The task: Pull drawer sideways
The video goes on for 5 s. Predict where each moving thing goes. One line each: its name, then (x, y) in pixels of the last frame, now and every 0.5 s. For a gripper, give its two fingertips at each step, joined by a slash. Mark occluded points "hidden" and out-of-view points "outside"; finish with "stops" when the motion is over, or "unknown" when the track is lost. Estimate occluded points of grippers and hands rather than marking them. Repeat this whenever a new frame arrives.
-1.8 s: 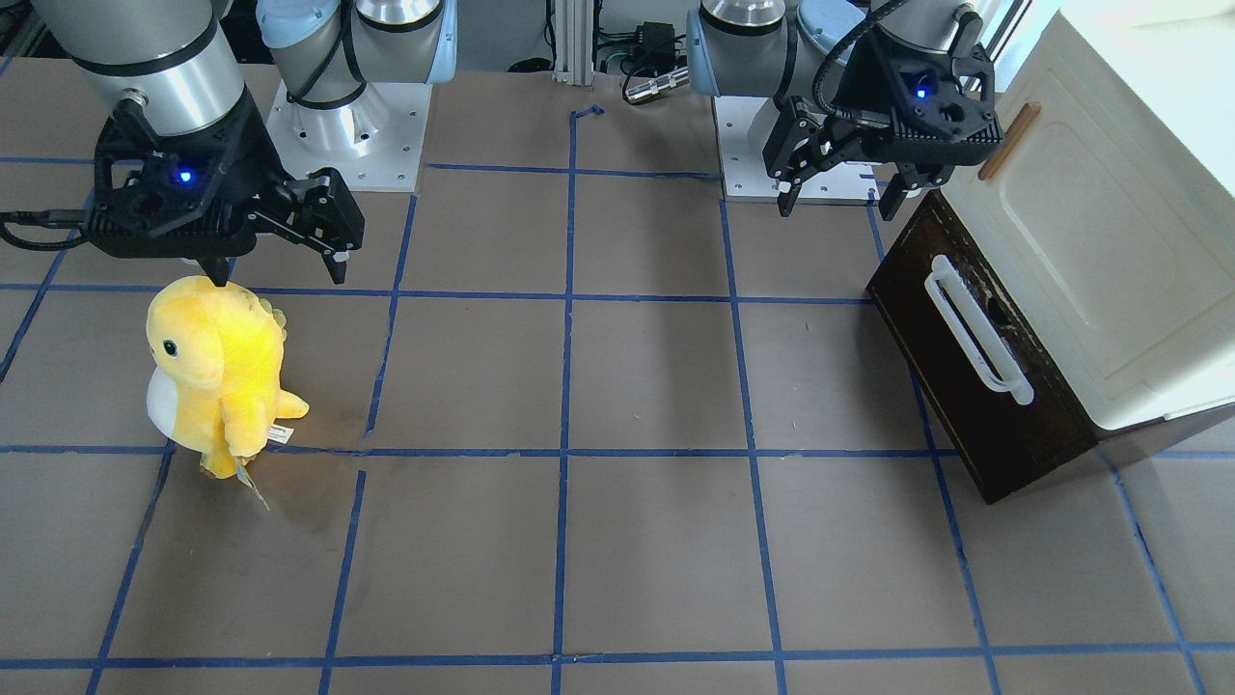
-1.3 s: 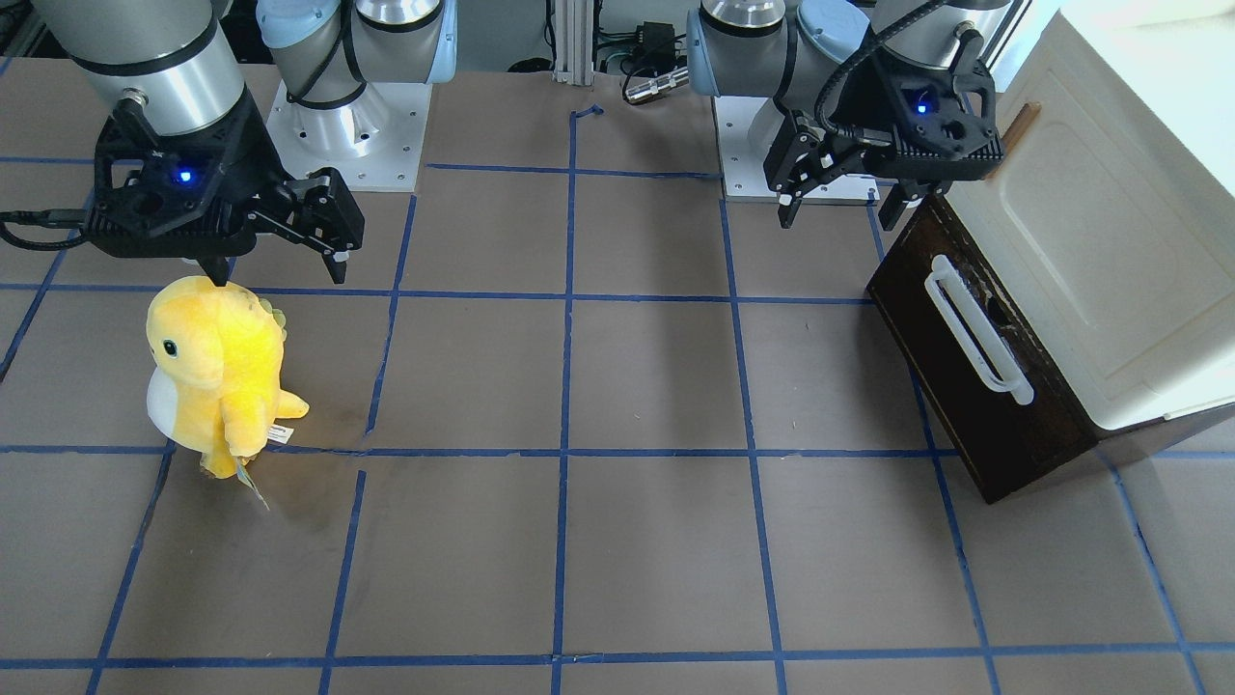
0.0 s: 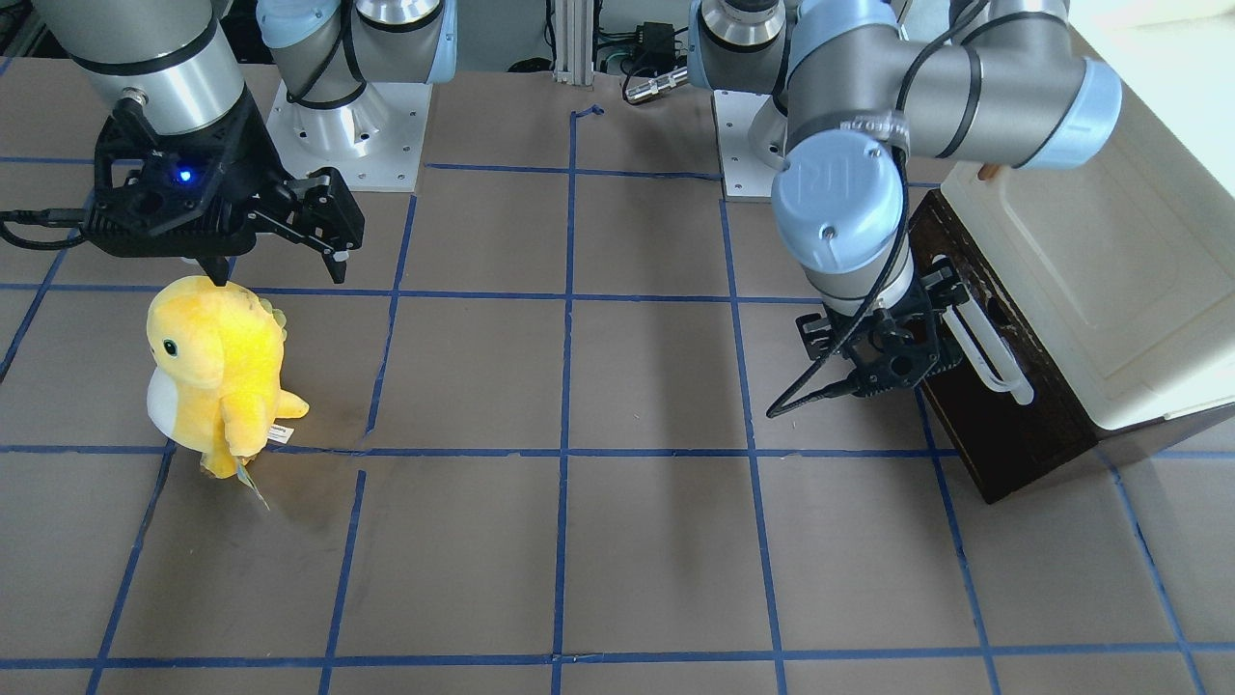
robot's left gripper: (931, 307)/(848, 341) (925, 312)/(853, 344) (964, 302)/(898, 329) (991, 312)/(929, 330) (999, 314)/(942, 331) (997, 308)/(943, 325) (1008, 305)/(957, 321) (1005, 308)/(960, 323) (1003, 312)/(960, 325) (996, 313)/(963, 323) (990, 316)/(961, 324)

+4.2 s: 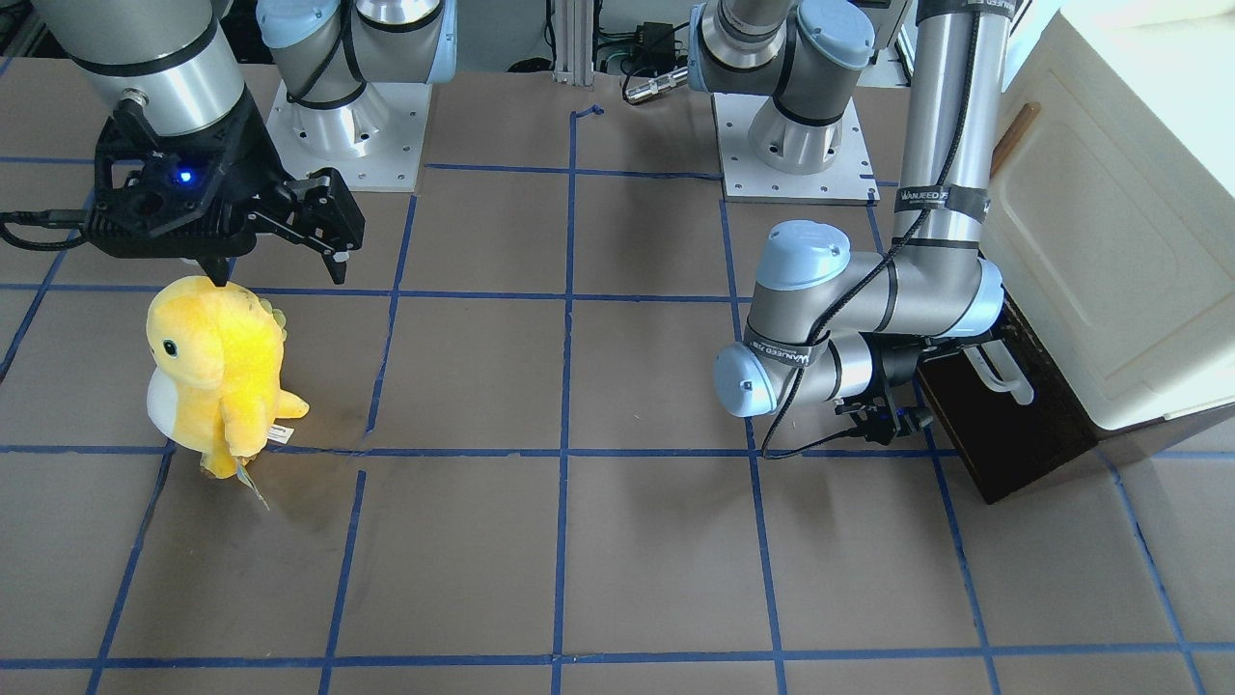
dark brown drawer with white handle: (1084, 319) (1084, 319) (1084, 319) (1085, 319) (1085, 319) (1086, 320) (1082, 322) (1075, 323) (1066, 325) (1051, 328) (1041, 331)
robot's left gripper: (1001, 312)/(961, 324) (994, 314)/(962, 324) (989, 316)/(961, 324) (986, 315)/(965, 321) (983, 316)/(968, 321) (982, 320)/(968, 324) (983, 320)/(969, 325) (975, 322)/(961, 327) (961, 325)/(947, 330) (945, 328)/(931, 333) (932, 332)/(918, 337)

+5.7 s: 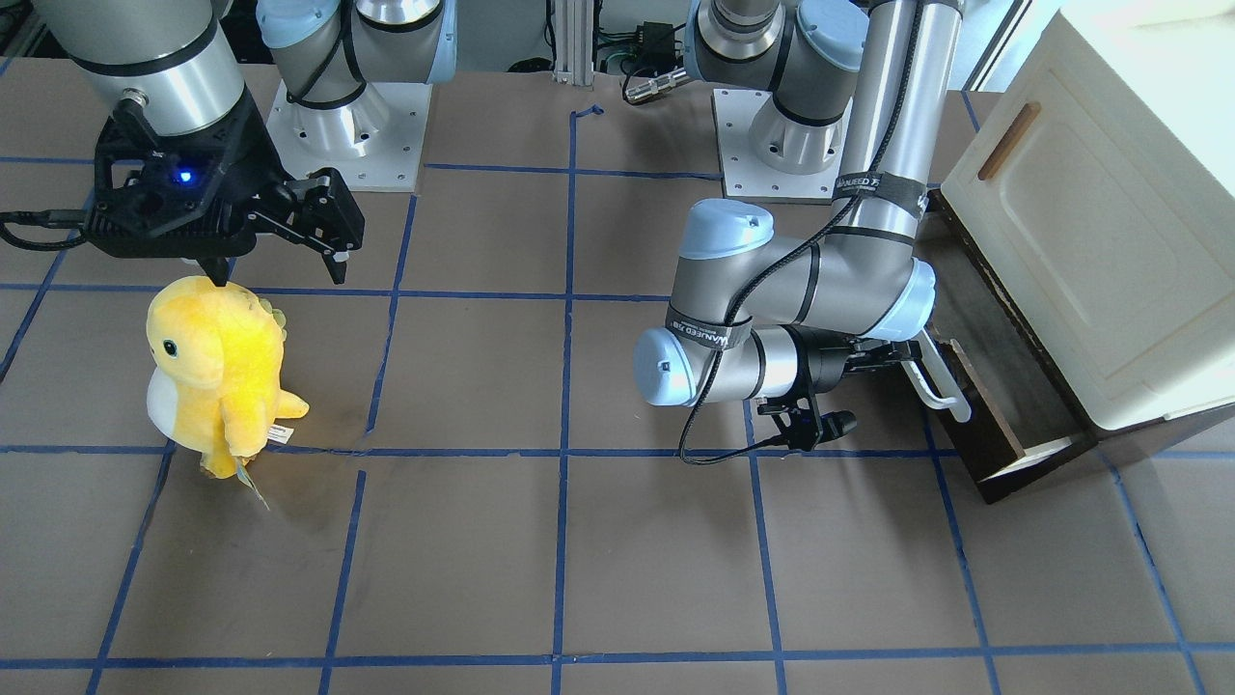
dark brown drawer with white handle: (1027, 334) (1018, 335) (1009, 336) (1006, 337) (1002, 338) (998, 339) stops
robot's left gripper: (919, 336)/(905, 340) (909, 337)/(896, 341) (903, 337)/(890, 342) (899, 337)/(885, 342) (896, 339)/(882, 343) (893, 340)/(879, 344) (890, 340)/(874, 345) (905, 335)/(856, 349) (911, 332)/(842, 347) (879, 282)/(789, 295) (842, 221)/(741, 220)

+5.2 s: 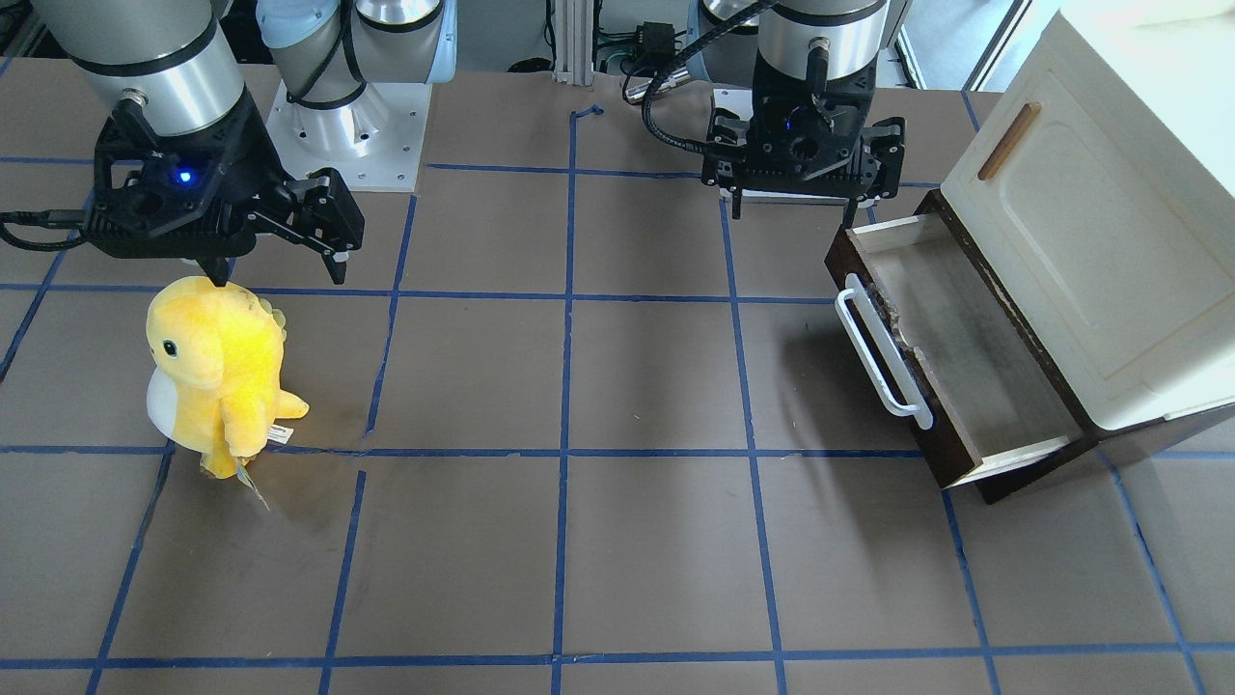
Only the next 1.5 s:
robot's left gripper: (840, 221)/(738, 214) (858, 255)/(758, 231) (865, 273)/(762, 252) (869, 244)/(766, 228)

